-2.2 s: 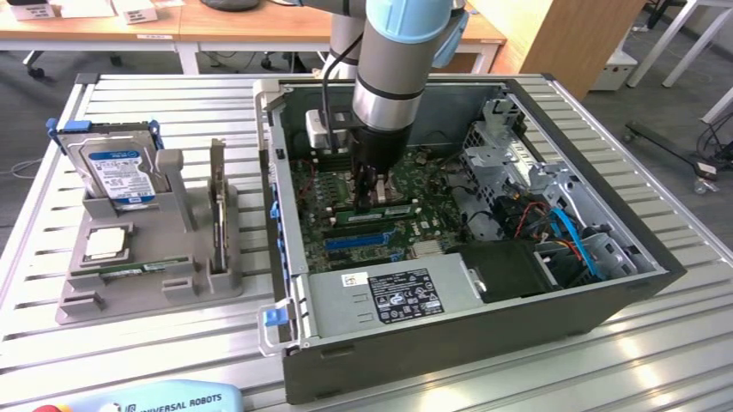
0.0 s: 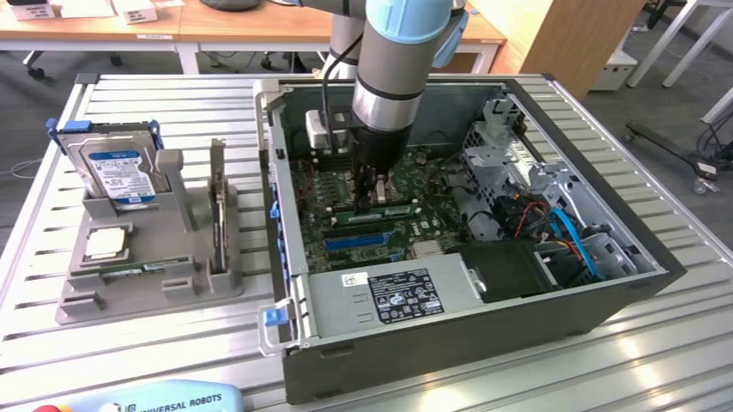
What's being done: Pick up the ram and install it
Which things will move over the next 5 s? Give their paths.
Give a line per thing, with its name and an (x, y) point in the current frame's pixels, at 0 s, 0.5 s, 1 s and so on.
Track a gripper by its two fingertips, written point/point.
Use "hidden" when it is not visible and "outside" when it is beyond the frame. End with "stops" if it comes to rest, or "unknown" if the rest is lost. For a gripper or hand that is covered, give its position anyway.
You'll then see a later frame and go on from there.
gripper: (360, 212)/(360, 212) (360, 212)/(360, 212) (361, 209)/(361, 209) (361, 205)/(361, 205) (362, 201)/(362, 201) (363, 197)/(363, 197) (363, 197)/(364, 197) (368, 196)/(368, 196) (374, 196)/(374, 196) (381, 195)/(381, 195) (385, 194)/(385, 195)

